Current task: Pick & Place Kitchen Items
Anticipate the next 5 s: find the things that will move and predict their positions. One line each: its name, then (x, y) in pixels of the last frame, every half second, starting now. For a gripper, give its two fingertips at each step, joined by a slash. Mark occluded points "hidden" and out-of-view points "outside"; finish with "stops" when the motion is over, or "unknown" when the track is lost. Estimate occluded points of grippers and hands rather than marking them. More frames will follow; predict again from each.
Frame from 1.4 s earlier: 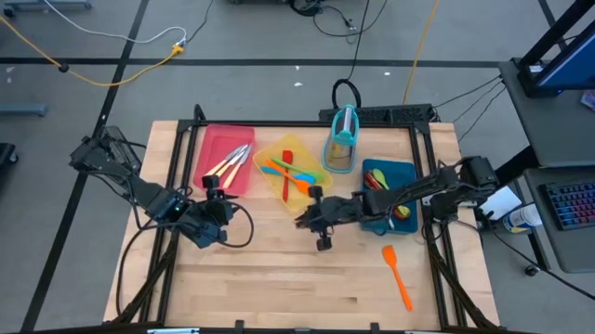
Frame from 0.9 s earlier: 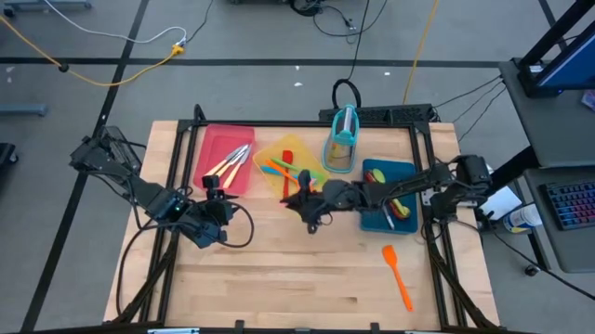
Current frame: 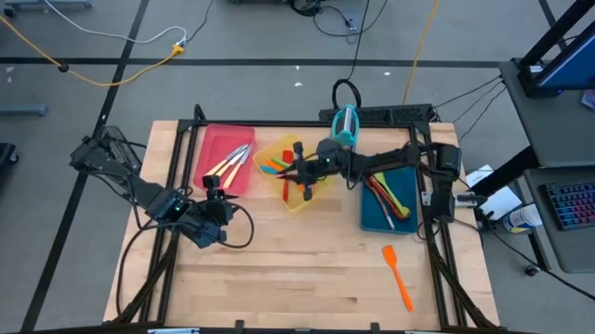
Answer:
robot's right gripper: (276, 176)/(276, 175) (278, 169)/(277, 167) (280, 171)/(279, 166) (279, 182)/(279, 176) (267, 194)/(268, 182) (264, 191)/(267, 180) (270, 178)/(271, 176) (272, 180)/(272, 180) (263, 171)/(263, 171) (270, 143)/(270, 143) (279, 155)/(279, 154)

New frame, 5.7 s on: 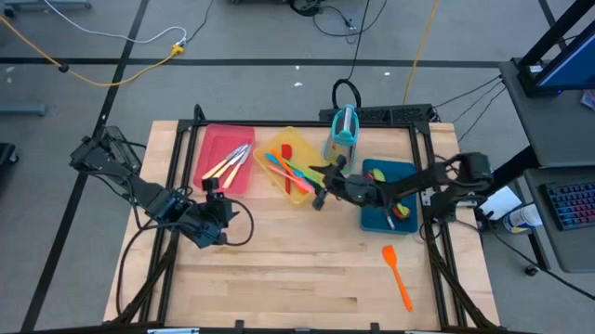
robot's right gripper: (302, 175)/(307, 166) (307, 238)/(308, 226) (317, 261)/(319, 251) (362, 272)/(369, 266) (385, 254)/(394, 249) (389, 256)/(398, 252) (399, 252)/(408, 248) (400, 248)/(412, 244) (398, 249)/(410, 245) (399, 249)/(403, 247) (384, 252)/(389, 250)

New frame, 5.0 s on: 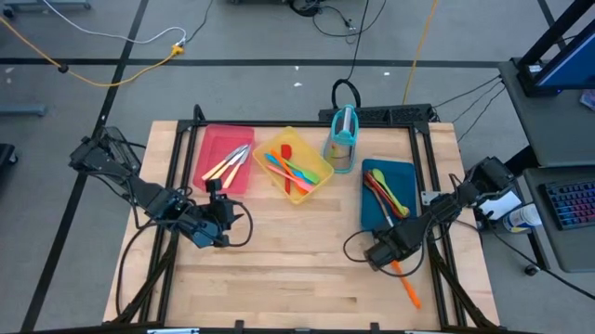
pink spatula: (292, 179) (292, 179) (292, 179) (292, 179) (292, 179) (294, 181) (298, 184) stops
orange spatula: (402, 276) (382, 271) (352, 264) (302, 215) (302, 166) (307, 160) (306, 163) stops
yellow tray: (293, 165) (293, 165) (293, 165) (293, 165) (293, 165) (295, 167) (301, 172) stops
robot's left gripper: (243, 204)/(244, 213) (243, 204)/(244, 213) (243, 204)/(244, 213) (243, 204)/(244, 213) (243, 204)/(244, 213) (244, 198)/(246, 207) (245, 191)/(247, 200) (245, 191)/(247, 200) (245, 191)/(247, 200) (245, 194)/(247, 204) (226, 177)/(228, 187)
robot's right gripper: (384, 252)/(389, 250) (377, 255)/(381, 252) (334, 250)/(336, 246) (296, 212)/(296, 206) (297, 153)/(300, 148) (297, 145)/(300, 141) (291, 155)/(294, 150) (288, 160)/(292, 153) (279, 171)/(283, 162) (290, 203)/(291, 193) (309, 221)/(309, 210)

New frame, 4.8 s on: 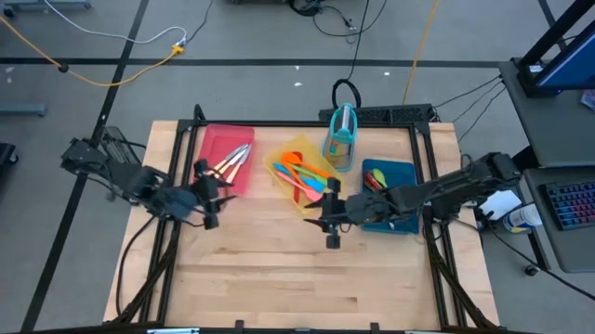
robot's left gripper: (236, 186)/(238, 196) (214, 170)/(216, 180) (215, 167)/(218, 176) (220, 172)/(223, 181) (228, 171)/(231, 179) (230, 166)/(233, 174) (232, 169)/(235, 177) (235, 171)/(238, 179) stops
robot's right gripper: (304, 218)/(304, 207) (325, 218)/(325, 206) (357, 208)/(357, 198) (371, 204)/(370, 194) (374, 201)/(374, 191) (372, 195)/(372, 186) (370, 196)/(371, 187) (369, 199)/(370, 189) (368, 201)/(368, 192) stops

